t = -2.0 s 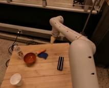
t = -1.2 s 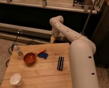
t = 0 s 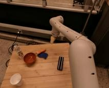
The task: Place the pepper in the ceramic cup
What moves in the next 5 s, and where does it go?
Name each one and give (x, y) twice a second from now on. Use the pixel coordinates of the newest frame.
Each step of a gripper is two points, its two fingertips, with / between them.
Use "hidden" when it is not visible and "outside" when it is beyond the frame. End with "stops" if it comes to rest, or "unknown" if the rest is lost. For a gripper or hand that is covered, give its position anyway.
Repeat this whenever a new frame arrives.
orange pepper: (41, 52) (41, 52) (41, 52) (41, 52) (41, 52) (41, 52) (41, 52) (41, 52) (41, 53) (41, 52) (36, 56)
robot's right gripper: (57, 38)/(51, 44) (49, 40)/(46, 47) (43, 44)/(42, 52) (41, 46)/(43, 54) (40, 48)/(42, 56) (40, 48)/(42, 56) (39, 48)/(41, 56) (37, 53)/(39, 57) (37, 55)/(37, 56) (39, 52)/(39, 53) (34, 58)/(34, 59)

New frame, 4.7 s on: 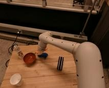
orange pepper: (42, 51) (33, 58) (29, 60) (27, 59) (21, 63) (15, 67) (14, 71) (15, 75) (18, 72) (20, 69) (18, 69)
robot's right gripper: (38, 53)/(38, 54) (30, 62)/(31, 63) (26, 65)/(26, 65) (25, 63)/(26, 64) (24, 64)/(24, 65) (14, 71)/(15, 71) (13, 77)/(14, 77) (12, 81)/(13, 81) (16, 79)/(16, 79) (19, 74)/(20, 74) (16, 74)/(17, 75)

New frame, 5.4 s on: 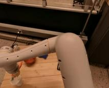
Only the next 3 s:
orange pepper: (17, 70) (18, 71) (17, 71) (16, 72) (19, 73) (21, 75) (22, 78)
white ceramic cup: (16, 80) (16, 80) (16, 80) (16, 80) (17, 80) (19, 79) (21, 79)
robot's right gripper: (15, 75)/(16, 76) (17, 76)/(18, 77) (16, 78)/(16, 78) (12, 77)/(17, 81) (13, 75)/(22, 83) (12, 74)/(21, 82) (12, 74)/(21, 82)

